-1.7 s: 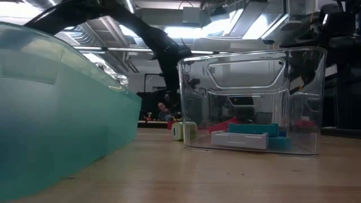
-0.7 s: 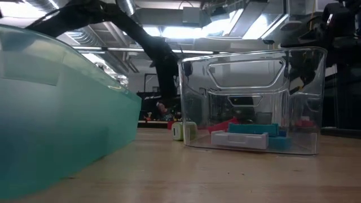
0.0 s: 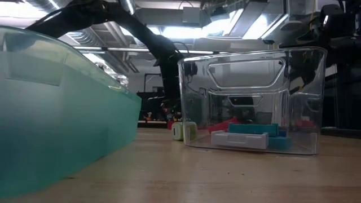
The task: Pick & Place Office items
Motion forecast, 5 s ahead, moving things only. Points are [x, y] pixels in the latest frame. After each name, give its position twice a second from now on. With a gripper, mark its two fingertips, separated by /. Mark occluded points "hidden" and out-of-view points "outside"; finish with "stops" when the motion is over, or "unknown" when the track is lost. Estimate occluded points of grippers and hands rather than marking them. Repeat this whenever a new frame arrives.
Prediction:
small red office item: [175, 125] [176, 125] [176, 125] [177, 125] [178, 125] [185, 121] [187, 93] [151, 75] [106, 61] [70, 50] hidden
robot's left gripper: [167, 122]/[187, 119] [164, 127]/[183, 124] [166, 128]/[183, 125] [170, 128]/[181, 125] [168, 128]/[181, 127] [179, 127]/[192, 125] [182, 97]/[195, 94] [173, 63]/[178, 52] [141, 47]/[133, 26] [58, 65]/[35, 41] [75, 62]/[50, 29]

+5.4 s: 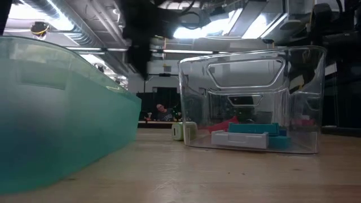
green and white sharpener: [184, 131] [184, 131] [184, 131] [186, 132] [187, 132] [187, 132] [187, 132] [188, 131] [197, 83] [163, 52] hidden
clear plastic bin holding clips: [252, 101] [252, 101] [252, 101] [275, 102] [294, 102] stops
robot's left gripper: [143, 78]/[147, 62] [153, 118]/[163, 114] [175, 124]/[188, 112] [199, 119]/[217, 102] [181, 128]/[184, 119] [189, 125]/[189, 117] [183, 139]/[182, 132] [188, 138]/[187, 135] [202, 103]/[206, 97] [163, 29]/[161, 16] [123, 87]/[125, 76]

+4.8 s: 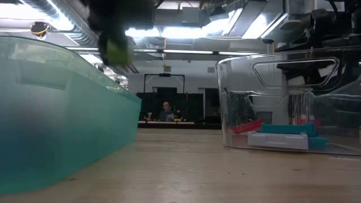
robot's left gripper: [125, 60]/[124, 47] [98, 110]/[101, 100] [105, 114]/[113, 101] [75, 112]/[83, 100] outside outside outside outside [72, 2]/outside [74, 38]/[46, 19] [73, 49]/[47, 27]
robot's right gripper: [275, 52]/[275, 66] [275, 52]/[275, 66] [275, 50]/[275, 65] [276, 40]/[274, 56] outside outside outside outside/[298, 6] [312, 18]/[293, 33] [308, 35]/[290, 47] [306, 39]/[289, 52]

